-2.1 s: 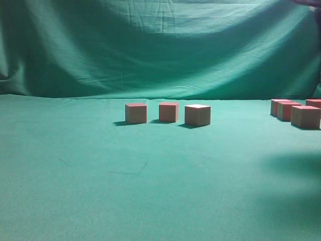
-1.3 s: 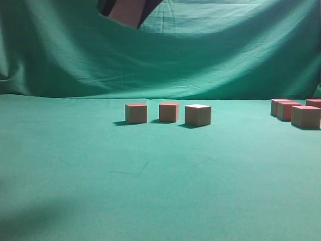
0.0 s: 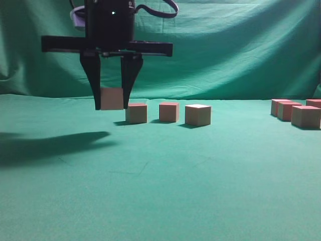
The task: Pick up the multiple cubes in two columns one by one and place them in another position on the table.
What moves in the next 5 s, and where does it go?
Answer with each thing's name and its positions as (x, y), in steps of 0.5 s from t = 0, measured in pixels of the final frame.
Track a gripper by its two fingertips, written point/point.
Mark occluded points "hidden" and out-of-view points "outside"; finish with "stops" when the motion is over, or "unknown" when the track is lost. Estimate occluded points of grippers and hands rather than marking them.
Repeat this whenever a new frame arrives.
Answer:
pink cube: (112, 98) (115, 106) (114, 108) (112, 107) (113, 114) (114, 115) (113, 117) (111, 119) stops
black two-finger gripper: (98, 109)/(125, 108) (101, 117)/(129, 115) (101, 119)/(127, 118) (99, 117)/(125, 116) (100, 124)/(126, 123) (101, 125)/(127, 124) (99, 125)/(127, 124) (92, 127)/(135, 125) (76, 110)/(133, 109) outside outside

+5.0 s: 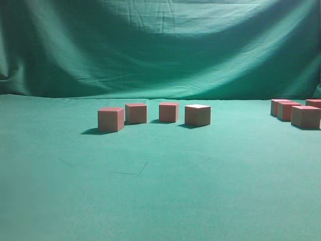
pink cube: (306, 117) (306, 117) (306, 117) (306, 117) (301, 117) (288, 90) (233, 46) (154, 72) (133, 100) (129, 114) (128, 119)
black two-finger gripper: outside (296, 33)/(320, 32) (289, 75)/(320, 73) (279, 107)/(320, 105) (285, 120)/(316, 116) (277, 98)/(304, 94) (221, 54)/(249, 51) (142, 81)/(171, 78) (121, 110)/(147, 107) (118, 123)/(143, 118) (117, 128)/(142, 123)

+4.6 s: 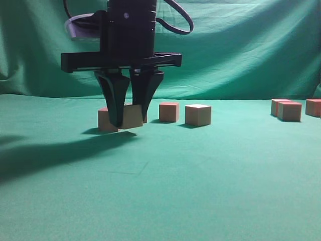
pink cube: (128, 117) (128, 120) (127, 123) stops
black two-finger gripper: (117, 126)/(142, 120) (117, 129)/(142, 123) (116, 132)/(142, 126) (101, 139)/(156, 126) (99, 115)/(152, 106) outside outside outside outside outside outside

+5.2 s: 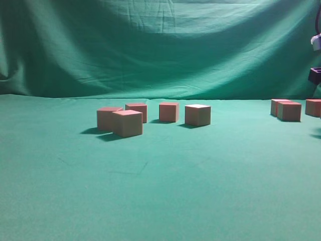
pink cube: hidden hidden hidden (238, 58) (177, 84) (158, 107) (150, 123) (149, 126) (150, 126) (152, 127) (153, 129)
black two-finger gripper: outside outside outside (230, 67)/(259, 68) (173, 94)/(196, 92) (155, 118)/(174, 113) (147, 135)/(167, 129) (145, 138)/(166, 132) (146, 138)/(167, 132) (144, 141)/(171, 133) (134, 151)/(177, 136)

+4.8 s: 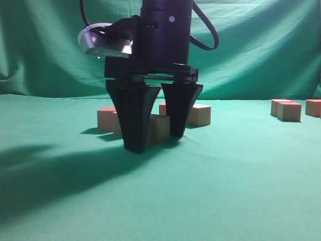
pink cube: (289, 111) (289, 111) (289, 111) (289, 111) (289, 111) (289, 111) (289, 111) (289, 111) (292, 109) (291, 82) (271, 24)
black two-finger gripper: (134, 151)/(177, 136) outside outside outside outside (304, 44)/(320, 43) (284, 70)/(314, 70) (269, 100)/(308, 100) (278, 110)/(309, 108) (281, 86)/(305, 84) (262, 27)/(287, 25)

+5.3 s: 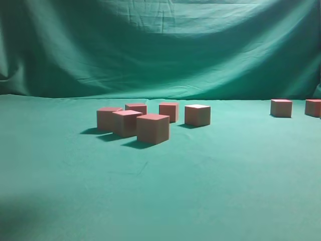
pink cube: hidden (203, 49) (201, 87) (195, 112) (188, 121) (188, 128) (188, 131) (188, 133) stops
black two-finger gripper: outside (188, 52)/(229, 52) (188, 93)/(225, 89) (184, 120)/(217, 113) (175, 129)/(207, 123) (176, 137)/(207, 130) (175, 140)/(207, 133) (171, 145)/(211, 136) (155, 144)/(223, 130) (157, 101)/(204, 92) outside

